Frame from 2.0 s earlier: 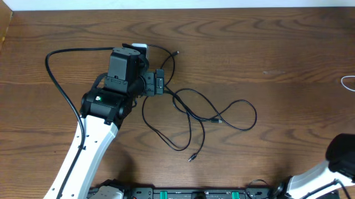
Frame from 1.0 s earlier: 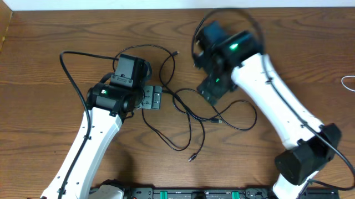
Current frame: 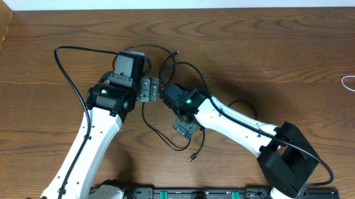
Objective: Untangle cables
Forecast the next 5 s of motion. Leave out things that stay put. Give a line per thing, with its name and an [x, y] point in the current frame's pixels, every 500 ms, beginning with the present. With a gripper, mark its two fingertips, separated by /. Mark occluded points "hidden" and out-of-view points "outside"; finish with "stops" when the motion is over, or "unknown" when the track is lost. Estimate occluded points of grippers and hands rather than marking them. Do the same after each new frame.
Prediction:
robot's right gripper: [185, 128]/[202, 108] [172, 113]/[188, 100] [170, 115]/[186, 105] [174, 115]/[184, 108] [176, 113]/[181, 110] [179, 115]/[186, 111] [188, 117]/[196, 112] [188, 112]/[197, 108] [180, 105]/[190, 100] [199, 93]/[209, 90] [210, 106]/[219, 104]

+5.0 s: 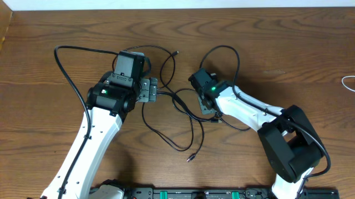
shorter black cable: [191, 106] [191, 106] [191, 106] [191, 106] [191, 106] [191, 106] [191, 101] [191, 96] [212, 87] [253, 80] [253, 105]
longer black cable: [160, 99] [160, 99] [160, 99] [160, 99] [160, 99] [160, 99] [161, 97] [163, 94] [191, 87] [245, 78] [252, 97]
robot's left gripper: [120, 83]/[149, 85] [120, 83]/[149, 85] [120, 83]/[149, 85] [120, 83]/[149, 85] [120, 83]/[149, 85] [120, 83]/[149, 85] [120, 83]/[149, 86] [120, 83]/[149, 86] [120, 83]/[149, 86] [121, 83]/[149, 86] [132, 82]/[160, 85]
robot's right gripper: [210, 105]/[219, 103] [209, 107]/[216, 105] [209, 107]/[215, 106] [208, 106]/[215, 104] [209, 105]/[214, 104] [209, 105]/[213, 104] [212, 105]/[212, 105] [213, 103]/[213, 103] [227, 58]/[227, 58] [290, 38]/[290, 38] [234, 41]/[234, 41]

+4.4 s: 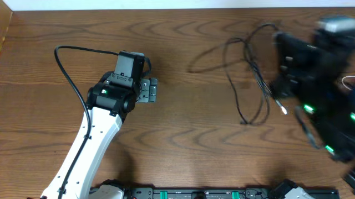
shorter black cable: [252, 75] [253, 100] [254, 125] [254, 135] [254, 135] [250, 131] [233, 116] [213, 83] [210, 77] [209, 86] [208, 86]
longer black cable: [244, 75] [251, 93] [257, 111] [260, 119] [260, 119] [258, 116] [250, 105] [239, 81] [226, 76] [219, 83] [219, 83]
robot's left gripper: [120, 83]/[149, 86] [131, 82]/[159, 85] [130, 81]/[158, 84] [127, 81]/[156, 84] [127, 81]/[156, 84] [127, 81]/[156, 84] [128, 81]/[156, 84] [130, 81]/[158, 85] [155, 73]/[180, 78] [162, 54]/[186, 65] [174, 74]/[192, 82]
robot's right gripper: [284, 38]/[284, 38] [238, 35]/[238, 35] [258, 82]/[280, 87] [245, 114]/[268, 128] [231, 129]/[257, 141] [241, 137]/[258, 146] [236, 126]/[236, 126] [217, 67]/[217, 67] [210, 59]/[210, 59] [206, 54]/[211, 52] [217, 76]/[247, 70]

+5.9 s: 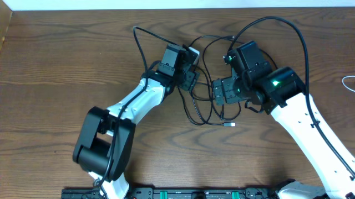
shorter black cable: [208, 86] [206, 84] [194, 77] [171, 88] [177, 96] [177, 94] [177, 91] [179, 93] [180, 94] [180, 94] [185, 90]
longer black cable: [219, 83] [217, 81] [204, 75] [176, 89] [183, 91] [183, 90] [183, 88] [184, 89] [185, 90] [185, 90] [194, 89]
robot's left gripper: [182, 68]/[197, 76] [187, 76]/[187, 77] [174, 36]/[175, 37] [158, 48]/[160, 49] [167, 47]/[168, 48] [167, 47]/[168, 48] [167, 47]/[168, 48] [168, 49]/[169, 50] [172, 47]/[173, 48] stops
robot's right gripper: [216, 91]/[246, 84] [218, 94]/[248, 86] [218, 94]/[248, 87] [205, 102]/[231, 95] [190, 122]/[212, 106] [188, 122]/[204, 101] [187, 109]/[202, 86] [182, 113]/[197, 89] [185, 101]/[201, 80] [180, 100]/[192, 84] [201, 91]/[201, 91]

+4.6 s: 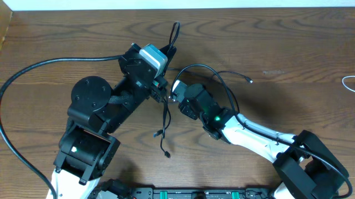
shorter black cable: [180, 94] [186, 88] [205, 90] [224, 91] [212, 90] [193, 89] [185, 95] [183, 106] [181, 117] [180, 120] [176, 120]
longer black cable: [185, 90] [197, 88] [225, 90] [252, 91] [242, 90] [222, 89] [207, 95] [197, 105] [187, 115] [180, 117] [176, 118]
robot's left gripper: [172, 47]/[173, 48] [172, 49]/[173, 50] [150, 49]/[151, 50] [126, 53]/[128, 53] [98, 54]/[99, 54] [99, 55]/[100, 55] [122, 51]/[124, 52] [133, 46]/[134, 47] [134, 45]/[136, 46] stops
robot's right gripper: [182, 97]/[189, 88] [212, 83]/[212, 83] [308, 66]/[308, 66] outside outside outside [282, 56]/[291, 52] [229, 96]/[251, 83] [217, 111]/[239, 101] [241, 109]/[267, 113] [255, 112]/[279, 124]

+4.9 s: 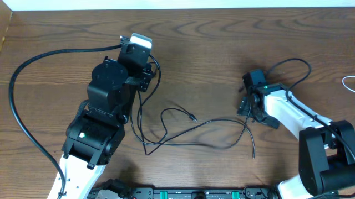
shorter black cable: [177, 121] [172, 119] [172, 119] [172, 119] [172, 119] [172, 119] [172, 119] [172, 118] [170, 108] [191, 76] [204, 61]
longer black cable: [177, 119] [169, 116] [165, 113] [165, 113] [165, 113] [165, 113] [165, 113] [165, 113] [164, 106] [177, 94] [184, 90]
robot's left gripper: [135, 47]/[136, 47] [126, 44]/[146, 51] [121, 45]/[151, 55] [105, 76]/[136, 80] [46, 99]/[73, 82] [39, 105]/[64, 85] [41, 104]/[66, 84] [41, 104]/[66, 84] [41, 104]/[67, 84] [43, 104]/[69, 84] [45, 103]/[70, 83]
robot's right gripper: [248, 112]/[272, 123] [292, 102]/[312, 123] [254, 95]/[278, 104] [214, 116]/[237, 106] [192, 138]/[207, 117] [181, 150]/[189, 125] [186, 159]/[193, 133] [185, 156]/[191, 132] [190, 121]/[190, 121] [237, 72]/[237, 72] [253, 69]/[253, 69]

